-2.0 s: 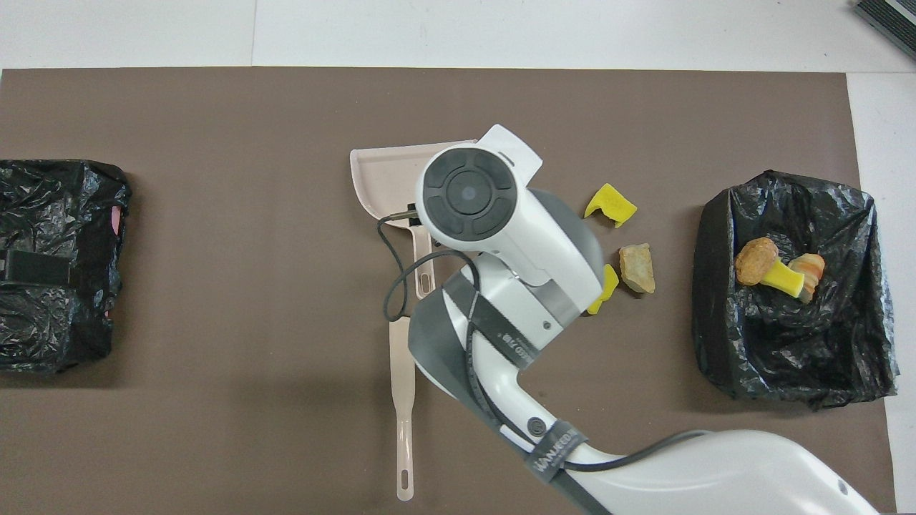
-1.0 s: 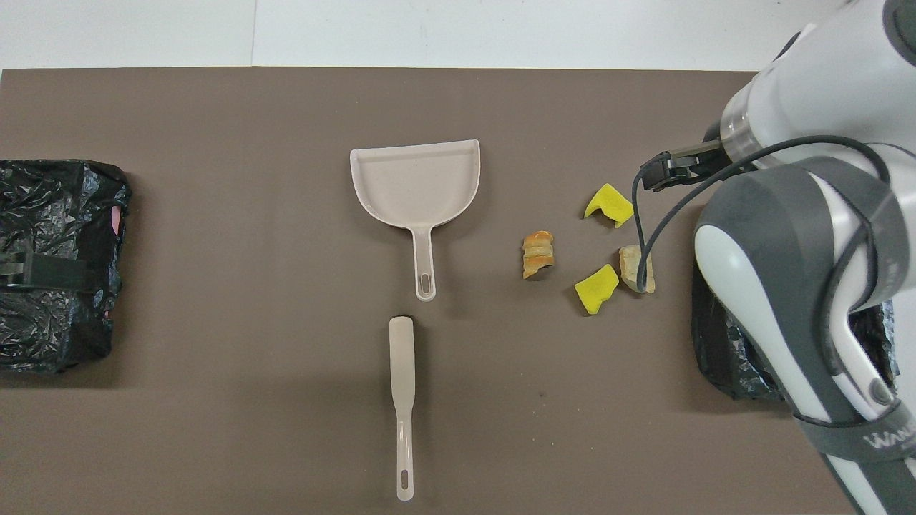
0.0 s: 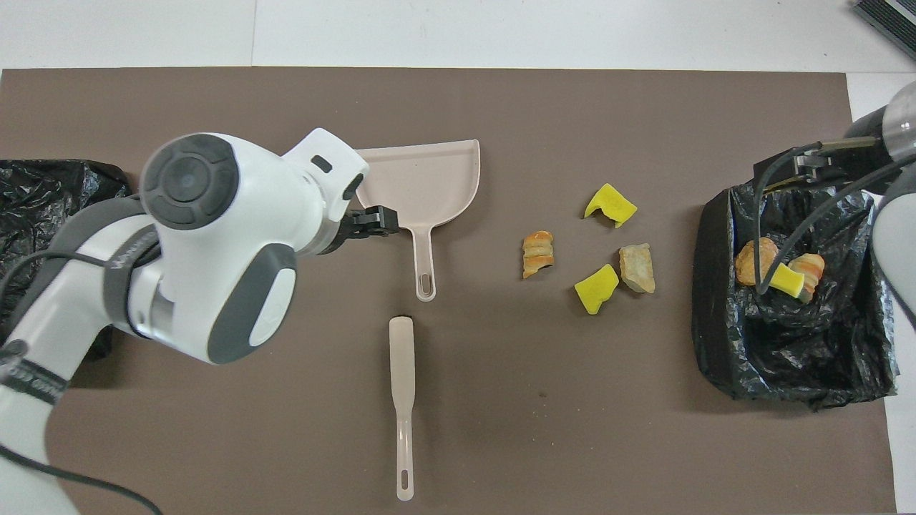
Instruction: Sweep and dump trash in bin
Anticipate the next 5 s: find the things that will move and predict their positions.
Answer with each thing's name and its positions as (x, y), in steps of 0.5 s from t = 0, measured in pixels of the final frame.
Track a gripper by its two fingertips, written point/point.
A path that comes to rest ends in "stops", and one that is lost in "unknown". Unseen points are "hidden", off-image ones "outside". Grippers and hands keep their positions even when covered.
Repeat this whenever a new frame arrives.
beige dustpan: (417, 202) (417, 202) (417, 202) (417, 202) (421, 199) (403, 186) (341, 167) (263, 197) (248, 199) (248, 202) (251, 219)
robot's left gripper: (383, 227)/(323, 234) (437, 251)/(383, 255) (450, 266)/(399, 266) (444, 258)/(394, 257) (428, 253)/(410, 253) (395, 239)/(378, 234) (301, 225)/(284, 216) (200, 252)/(187, 239) (179, 248)/(169, 232) (176, 247)/(168, 230) (179, 255)/(173, 237)
robot's right gripper: (837, 185)/(759, 187) (877, 216)/(797, 211) (865, 222)/(786, 217) (854, 229)/(776, 225) (818, 230)/(742, 229) (736, 257)/(669, 259) (614, 298)/(551, 303) (505, 367)/(442, 367) (453, 417)/(393, 412) (430, 433)/(390, 430) (424, 440)/(393, 439)

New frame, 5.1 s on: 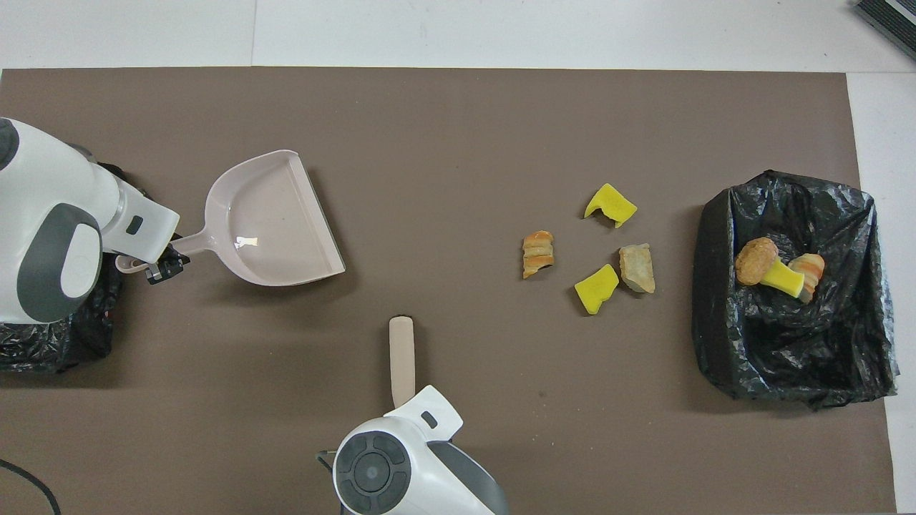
beige dustpan: (252, 222) (260, 250) (288, 251) (335, 251) (374, 262) (384, 271) (387, 276) (388, 285) (381, 305) stops
beige hand brush: (402, 403) (411, 410) (459, 356) (544, 271) (650, 267) (690, 284) (636, 291) (559, 304) (484, 318) (478, 323) (560, 289)
orange croissant piece: (538, 253) (538, 253) hidden hidden (538, 253) (538, 253) (537, 253) (507, 243) (462, 250) stops
pale striped bread piece: (637, 267) (637, 267) hidden hidden (637, 267) (635, 268) (601, 271) (524, 281) (452, 295) (452, 293) (500, 286)
notched yellow sponge piece: (611, 205) (611, 205) (611, 205) (611, 205) (611, 205) (610, 204) (592, 196) (581, 190) stops
yellow sponge piece with green back: (597, 289) (597, 289) hidden hidden (597, 289) (595, 289) (571, 297) (530, 321) (492, 329) hidden (501, 340)
robot's left gripper: (182, 260)/(176, 243) (190, 286)/(184, 269) (215, 285)/(210, 267) (272, 288)/(266, 269) (312, 298)/(306, 280) (321, 306)/(316, 289) (324, 313)/(318, 296) (323, 321)/(318, 303) (315, 339)/(310, 321) stops
robot's right gripper: (424, 441)/(394, 440) (421, 452)/(406, 453) (440, 401)/(424, 401) (550, 314)/(533, 313) (670, 303)/(653, 303) (712, 317)/(697, 320) (661, 323)/(647, 327) (577, 336)/(563, 339) (501, 356)/(486, 358) (484, 368)/(468, 371) (591, 333)/(574, 337)

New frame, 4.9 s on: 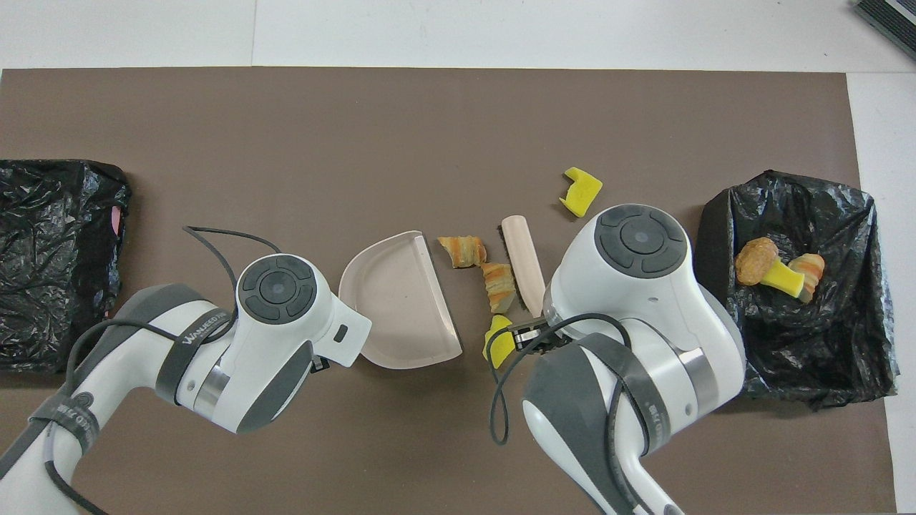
beige hand brush: (537, 300) (625, 257) (649, 231) (543, 266) (461, 297) (472, 300) (521, 332) (559, 369) (501, 367) (434, 355) (406, 354)
orange croissant piece: (462, 250) (462, 250) (462, 250) (452, 256) (393, 296) (379, 308) (379, 319) (379, 323) (379, 323) (376, 336) (369, 331)
pale striped bread piece: (498, 286) (507, 284) (511, 283) (504, 282) hidden (478, 306) (482, 306) (482, 306) (460, 305) (421, 303) (405, 291)
notched yellow sponge piece: (581, 190) (581, 190) (581, 190) (494, 234) (412, 276) (398, 282) (404, 294) (406, 299) (406, 299) (390, 311) (379, 308)
yellow sponge piece with green back: (501, 340) (501, 340) (501, 340) hidden hidden hidden (501, 353) (501, 353) (469, 358) (433, 352) (414, 337)
robot's right gripper: (558, 344)/(542, 347) (662, 295)/(645, 298) (670, 263)/(654, 267) (576, 287)/(563, 295) (484, 329)/(472, 336) (485, 335)/(471, 342) (545, 371)/(529, 373) (579, 413)/(563, 415) (521, 406)/(506, 408) (423, 396)/(408, 396) (412, 400)/(395, 400)

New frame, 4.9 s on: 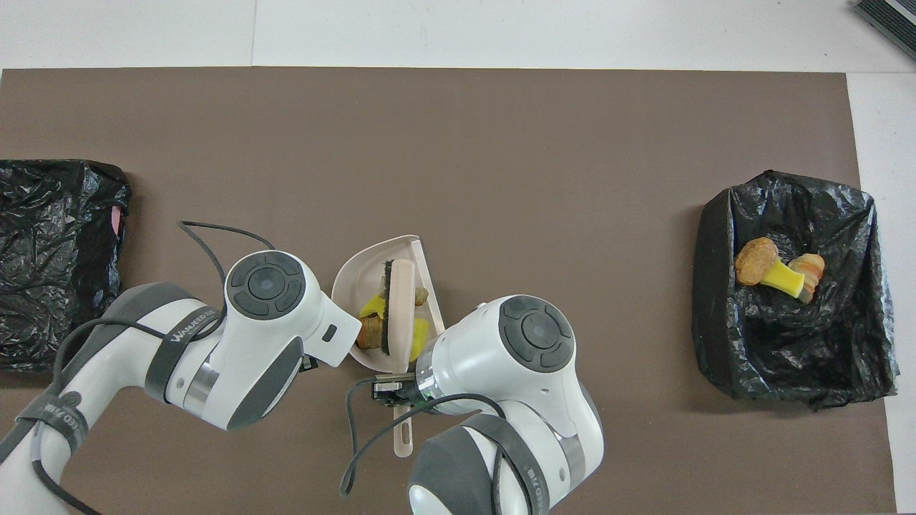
beige dustpan: (372, 310) (365, 302) (361, 302) (366, 318) (366, 322) (366, 320) (344, 303) (263, 271) (144, 244) (40, 255) hidden
beige hand brush: (402, 353) (436, 355) (471, 351) (486, 334) (449, 337) (437, 340) (470, 350) (463, 393) (434, 421) (427, 426) (428, 426)
orange croissant piece: (369, 332) (365, 326) (362, 326) (360, 338) (359, 340) (360, 339) (339, 325) (265, 299) (154, 280) (47, 300) hidden
pale striped bread piece: (405, 295) (405, 267) (409, 253) (419, 273) (409, 283) (397, 283) (373, 264) (288, 227) (164, 197) (49, 208) hidden
notched yellow sponge piece: (379, 309) (376, 300) (375, 299) (378, 313) (376, 318) (376, 316) (356, 300) (278, 269) (162, 244) (53, 261) hidden
yellow sponge piece with green back: (415, 338) (408, 330) (402, 332) (399, 352) (395, 358) (394, 356) (377, 337) (307, 299) (199, 267) (84, 279) hidden
robot's left gripper: (306, 339)/(302, 321) (295, 334)/(289, 317) (294, 334)/(289, 317) (292, 335)/(291, 316) (292, 335)/(292, 316) (292, 335)/(292, 317) (283, 331)/(281, 312) (190, 314)/(182, 296) (69, 305)/(56, 288) outside outside
robot's right gripper: (409, 399)/(393, 399) (430, 410)/(414, 411) (494, 400)/(478, 401) (511, 367)/(496, 372) (461, 375)/(446, 379) (442, 380)/(427, 382) (494, 389)/(478, 392) (480, 451)/(463, 453) (438, 469)/(422, 470) (440, 465)/(415, 467) (475, 426)/(412, 430)

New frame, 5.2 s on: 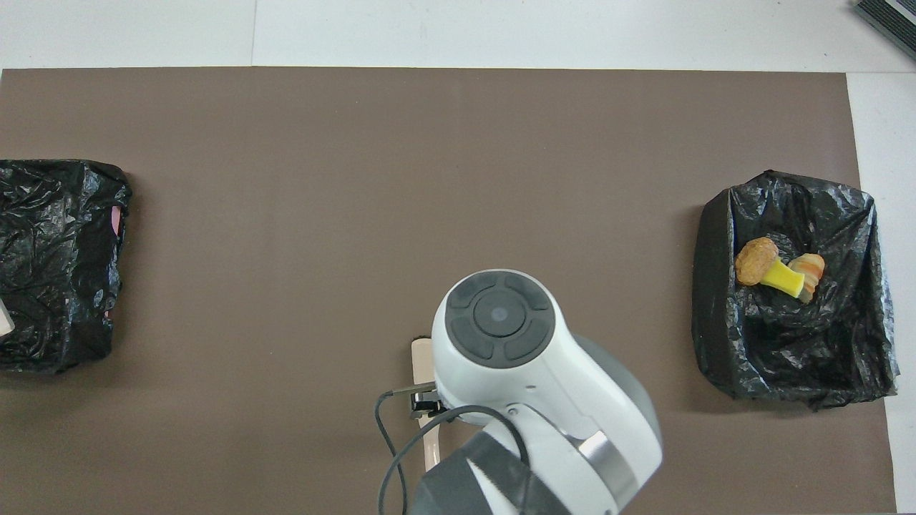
beige dustpan: hidden hidden hidden hidden hidden hidden (6, 189) (60, 140) (168, 114) (277, 131) (367, 154)
pale striped bread piece: hidden hidden hidden (6, 228) (23, 225) (27, 225) (27, 225) (27, 225) (27, 225) hidden (27, 225)
notched yellow sponge piece: hidden hidden hidden (5, 268) (43, 261) (46, 263) (46, 263) (46, 263) (46, 263) hidden (46, 263)
yellow sponge piece with green back: hidden hidden hidden (11, 298) (50, 315) stops
robot's left gripper: outside outside outside outside outside outside outside outside (150, 201)/(126, 195) (288, 204)/(266, 201) (378, 216)/(359, 216)
robot's right gripper: (509, 401)/(441, 409) (618, 336)/(548, 356) (710, 293)/(639, 321) (752, 283)/(680, 305) (832, 251)/(756, 260) (904, 258)/(825, 252) (894, 247)/(815, 240) (888, 246)/(809, 242) stops

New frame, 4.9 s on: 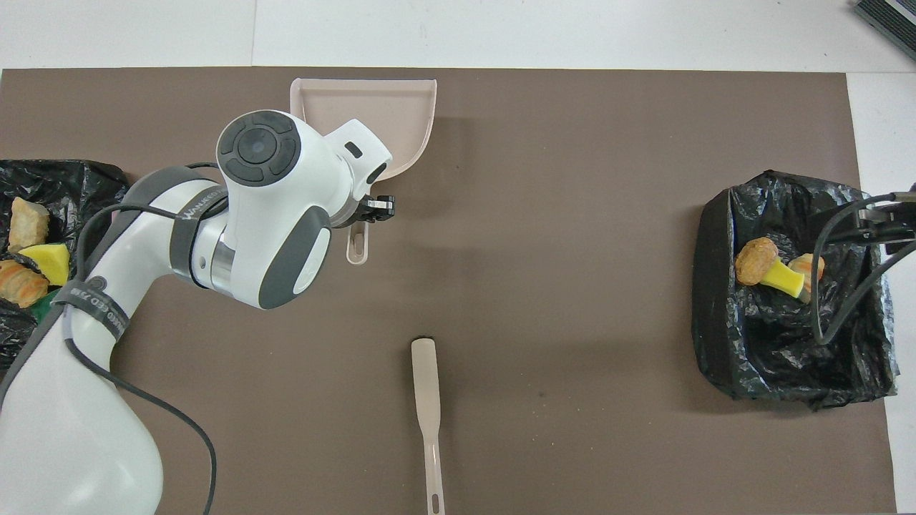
beige dustpan: (362, 150) (407, 179) (429, 192) (429, 195) stops
robot's left gripper: (372, 214)/(353, 214) (413, 232)/(394, 231) (430, 257)/(412, 254) (426, 262)/(408, 260) (436, 246)/(396, 253) (379, 204)/(327, 220) (279, 198)/(220, 208) (199, 217)/(134, 217) (137, 223)/(61, 224) (87, 245)/outside (101, 246)/(16, 249)

